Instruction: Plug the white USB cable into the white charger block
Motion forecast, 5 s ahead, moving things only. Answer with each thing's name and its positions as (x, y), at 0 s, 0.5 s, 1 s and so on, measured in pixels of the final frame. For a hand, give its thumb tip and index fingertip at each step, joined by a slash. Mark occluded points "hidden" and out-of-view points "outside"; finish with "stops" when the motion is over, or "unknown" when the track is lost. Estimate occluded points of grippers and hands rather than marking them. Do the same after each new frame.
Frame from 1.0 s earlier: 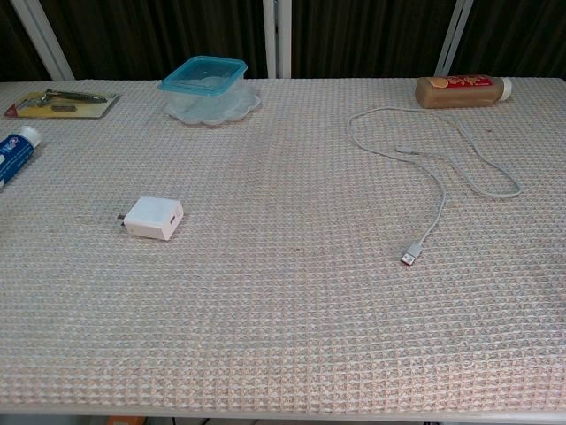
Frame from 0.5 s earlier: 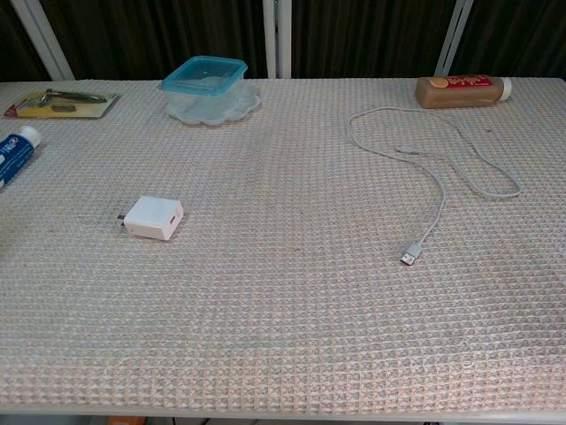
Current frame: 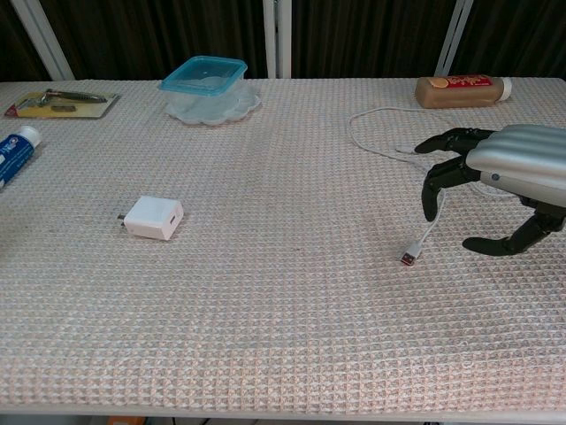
white USB cable: (432, 170) (432, 170) (432, 170) (432, 170) (432, 164) (435, 155) (437, 144) (438, 147) (438, 147) (427, 146) (407, 145)
white charger block: (153, 218) (153, 218) (153, 218) (153, 218) (153, 218) (153, 218) (153, 218) (153, 218) (160, 210) (163, 178) (165, 137)
left robot hand: outside outside outside outside outside (0, 190)/(25, 142) (122, 241)/(152, 194) (136, 237)/(162, 197) (146, 229)/(159, 191) (153, 198)/(157, 159) (158, 158)/(155, 118)
right robot hand: (463, 243)/(431, 220) (432, 254)/(405, 236) (424, 254)/(408, 243) (421, 253)/(411, 246) (424, 227)/(413, 216) (441, 185)/(430, 174) (463, 121)/(453, 110) (469, 134)/(458, 122) (467, 133)/(457, 121) (407, 135)/(397, 124) (294, 133)/(287, 122)

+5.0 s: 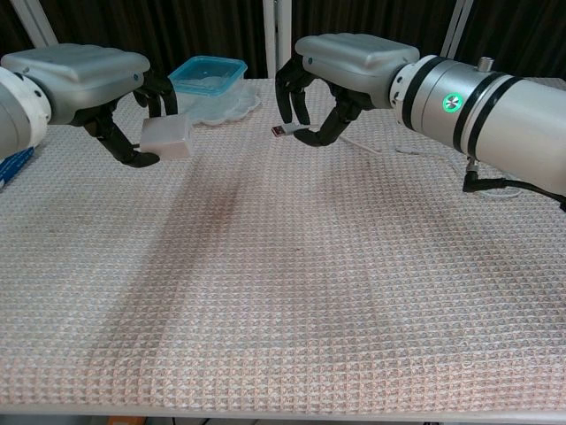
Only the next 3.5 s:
white USB cable: (407, 145) (387, 143) (386, 143) (386, 144) (386, 144) (387, 144) (388, 144) (379, 150)
white charger block: (165, 137) (183, 125) (198, 119) (203, 119) (203, 119) (207, 120) (211, 120) (184, 149)
left robot hand: (158, 158)/(155, 118) (176, 147)/(169, 106) (193, 140)/(184, 98) (197, 141)/(188, 99) (198, 140)/(188, 98) (202, 140)/(192, 99) (206, 141)/(196, 100) (178, 169)/(171, 130)
right robot hand: (294, 133)/(287, 122) (246, 121)/(243, 109) (244, 120)/(242, 108) (244, 122)/(242, 110) (242, 123)/(241, 112) (242, 128)/(239, 112) (247, 145)/(237, 108) (318, 135)/(302, 76)

